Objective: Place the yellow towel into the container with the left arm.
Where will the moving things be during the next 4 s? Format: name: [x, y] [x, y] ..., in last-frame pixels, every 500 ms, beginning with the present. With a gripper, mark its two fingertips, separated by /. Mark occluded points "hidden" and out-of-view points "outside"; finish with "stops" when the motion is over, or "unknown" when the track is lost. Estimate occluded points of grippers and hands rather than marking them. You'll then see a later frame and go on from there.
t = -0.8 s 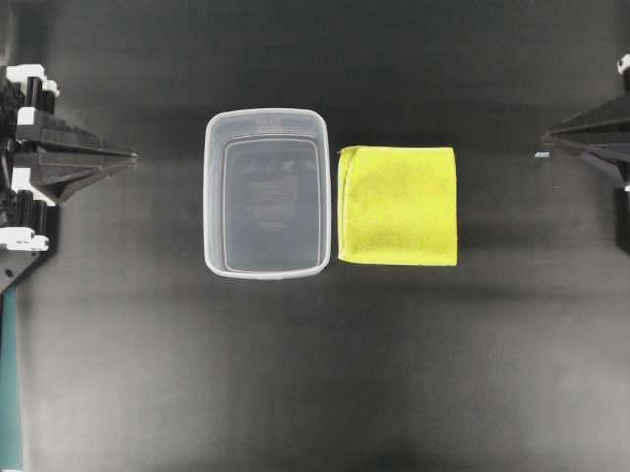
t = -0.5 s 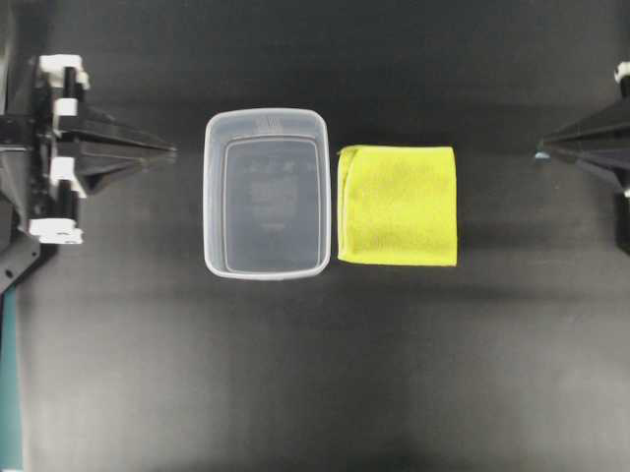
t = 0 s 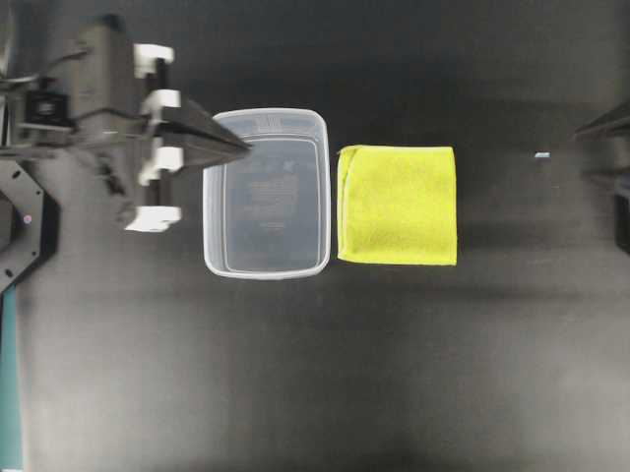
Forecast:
yellow towel: [398, 206] [398, 206] [398, 206] [397, 205] [364, 194] [331, 183] [292, 180] [265, 187] [266, 190]
robot's left gripper: [247, 142]/[247, 149] [334, 118]/[339, 165] [405, 137]/[407, 204] [405, 163]/[405, 223] [404, 200]/[403, 215] [408, 163]/[408, 174] [287, 157]/[287, 168] [269, 173]/[269, 183] [267, 154]/[266, 207]
robot's right gripper: [589, 172]/[583, 122] [618, 173]/[614, 100] [619, 172]/[615, 98] [625, 170]/[620, 96] [627, 169]/[622, 96] [628, 168]/[625, 94] outside/[628, 86] stops

